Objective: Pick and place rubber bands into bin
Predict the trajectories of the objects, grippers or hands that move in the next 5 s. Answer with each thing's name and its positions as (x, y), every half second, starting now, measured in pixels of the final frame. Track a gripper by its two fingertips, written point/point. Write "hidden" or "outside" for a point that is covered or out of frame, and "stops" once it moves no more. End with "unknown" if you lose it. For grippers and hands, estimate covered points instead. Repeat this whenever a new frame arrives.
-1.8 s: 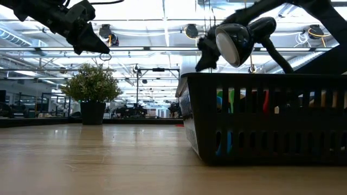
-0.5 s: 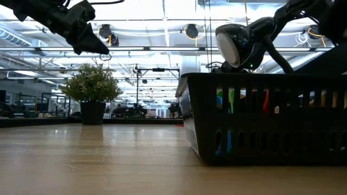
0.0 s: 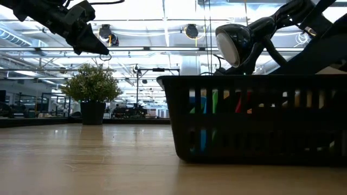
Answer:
black slotted plastic bin: (260, 119) (256, 119) (255, 119) (252, 119) stops
robot's left gripper: (109, 53)/(109, 52) (109, 53)/(110, 52) (110, 53)/(110, 51) (111, 51)/(111, 50) (110, 52)/(111, 50) (110, 52)/(111, 50) (111, 55)/(111, 53) (113, 66)/(113, 65) stops
robot's right gripper: (197, 112)/(198, 114) (200, 115)/(200, 117) (199, 114)/(199, 117) (198, 114)/(198, 118) (207, 125)/(206, 125) (204, 123)/(204, 123) (204, 123)/(204, 125) (204, 127)/(203, 126) (206, 129)/(205, 128) (212, 134)/(211, 134) (211, 133)/(211, 133)

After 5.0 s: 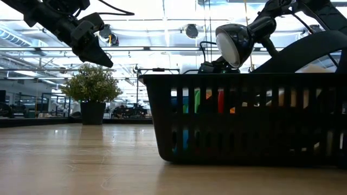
red rubber band: hidden hidden hidden hidden (200, 2) (200, 2) (219, 16) (235, 41) (224, 71) (198, 101) (198, 101)
robot's right gripper: (211, 133)/(211, 133) (207, 98)/(207, 98) (210, 23)/(210, 23) outside outside outside outside (227, 13)/(227, 13) (250, 73)/(250, 73) (249, 74)/(244, 79) outside

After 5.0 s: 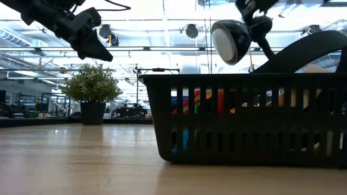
robot's left gripper: (113, 61)/(114, 59) (93, 32)/(92, 30) (82, 39)/(82, 36) (86, 51)/(86, 49) (90, 63)/(91, 61) stops
robot's right gripper: outside outside/(271, 6) (291, 36)/(280, 44) (284, 53)/(277, 58) (278, 52)/(271, 57) (276, 43)/(270, 49) (276, 38)/(270, 45) stops

